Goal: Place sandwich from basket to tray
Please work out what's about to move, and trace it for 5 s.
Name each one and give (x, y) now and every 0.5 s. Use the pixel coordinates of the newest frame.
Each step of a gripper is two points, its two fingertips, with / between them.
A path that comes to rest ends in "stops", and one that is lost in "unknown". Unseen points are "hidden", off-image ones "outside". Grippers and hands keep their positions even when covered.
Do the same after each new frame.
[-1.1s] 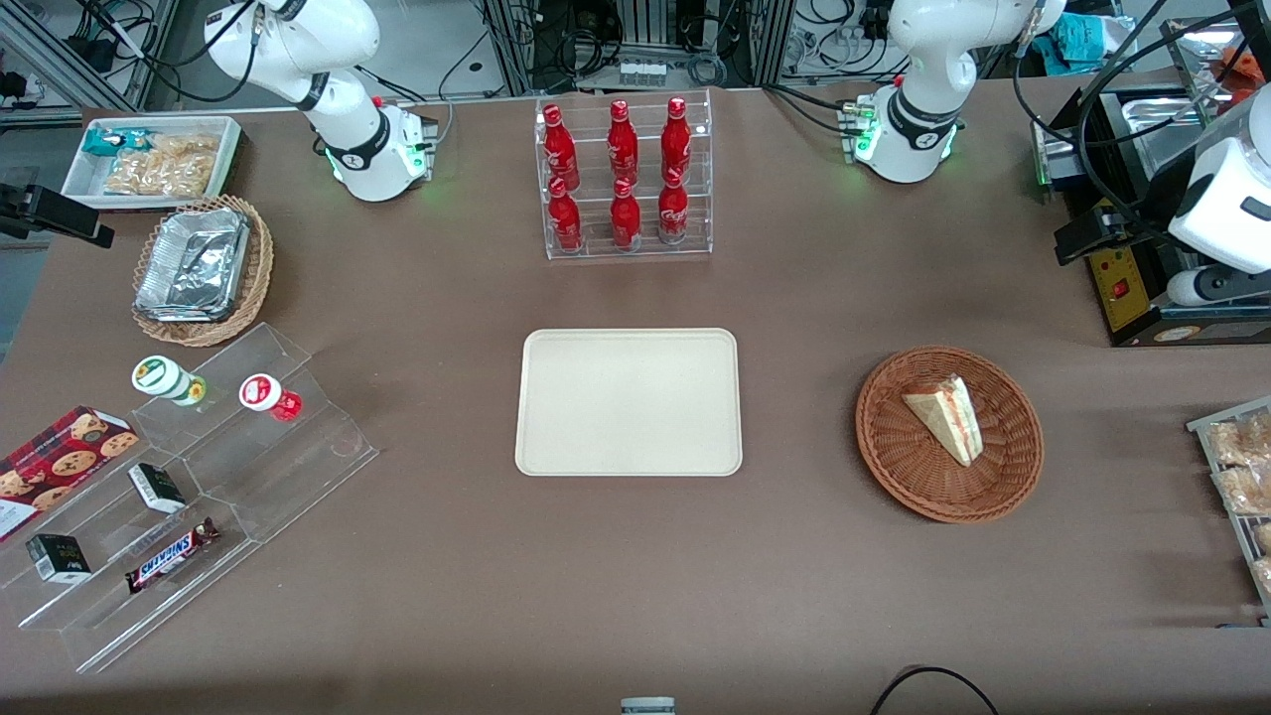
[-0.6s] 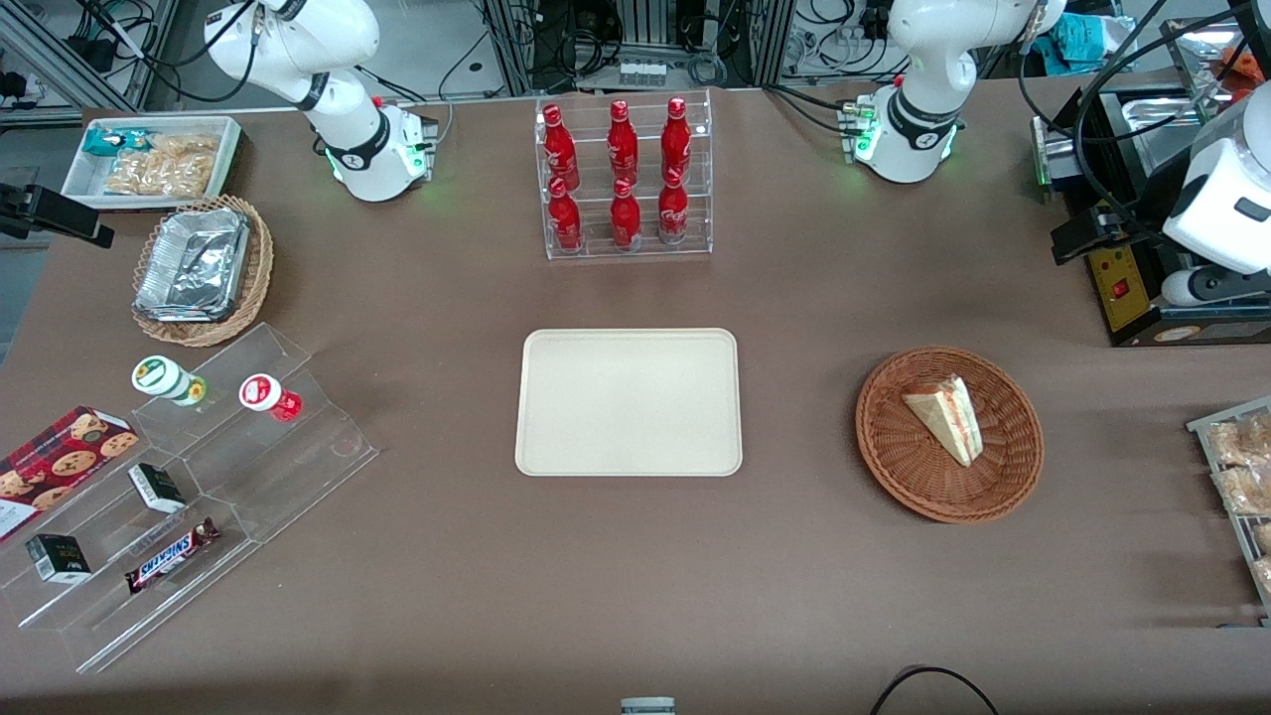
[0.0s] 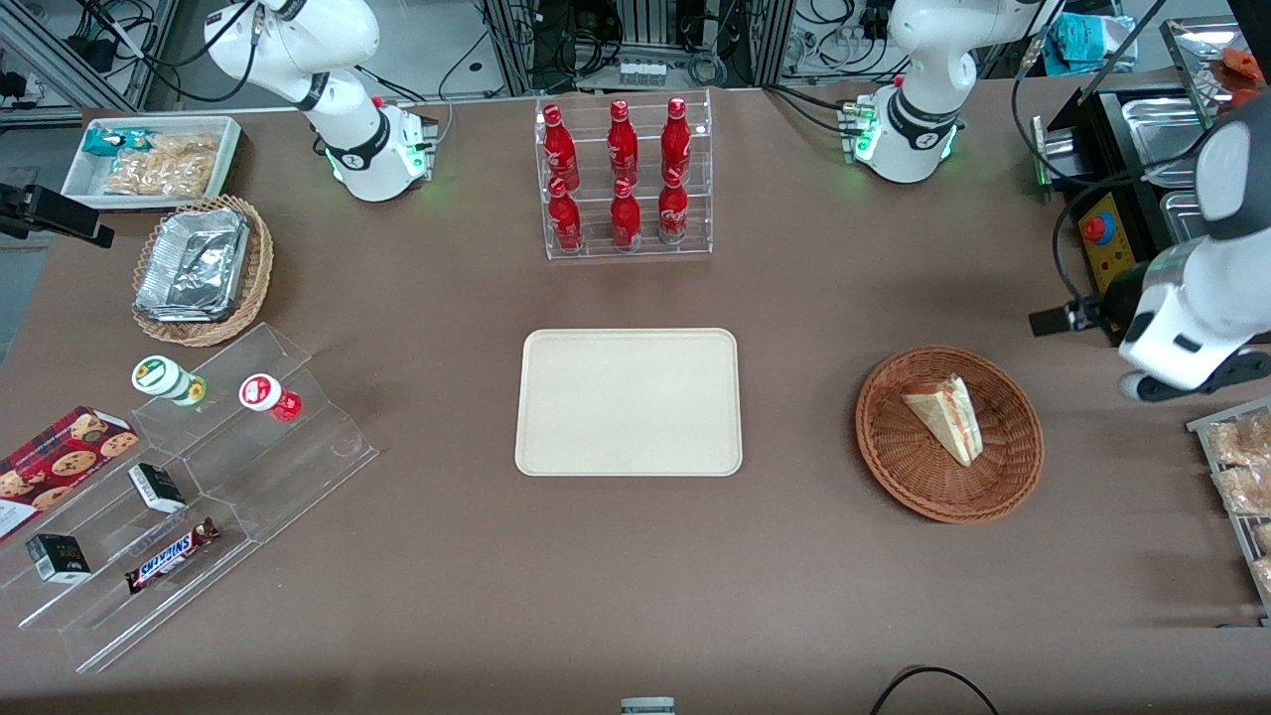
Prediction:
triangular sandwich: (947, 417) (947, 417) (947, 417) (947, 417) (946, 417) (940, 418) (935, 419) (798, 402) (682, 389) (643, 389) (635, 389)
gripper: (1035, 325)/(1105, 308) (1001, 380)/(1052, 352) (966, 419)/(1005, 385) (938, 433)/(975, 400) (927, 426)/(964, 394) (930, 411)/(948, 399) (941, 404)/(950, 400) (793, 371)/(803, 370) (673, 360)/(683, 358) (632, 364)/(643, 362) (611, 376)/(651, 369)

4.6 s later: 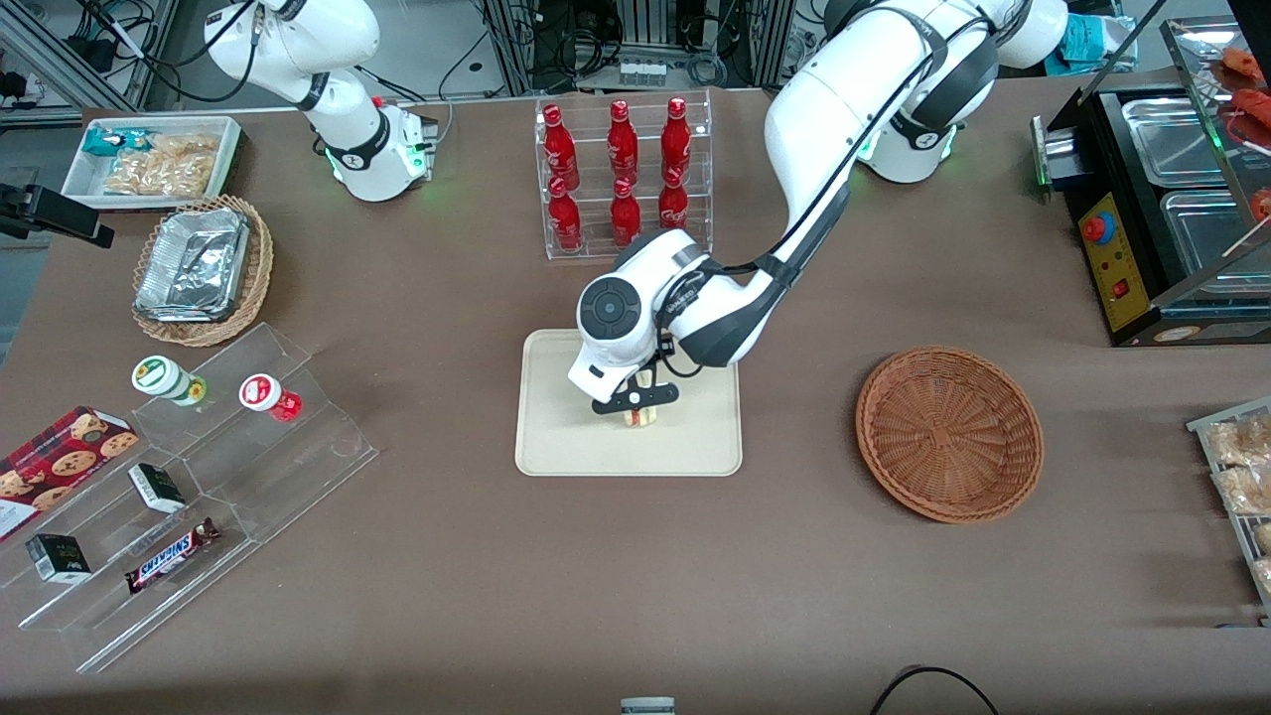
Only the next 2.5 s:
gripper: (629, 365)/(641, 363) (607, 381)/(654, 372) (710, 403)/(776, 382) (972, 349)/(1052, 337) (1051, 241)/(1138, 222) (1032, 235)/(1119, 219)

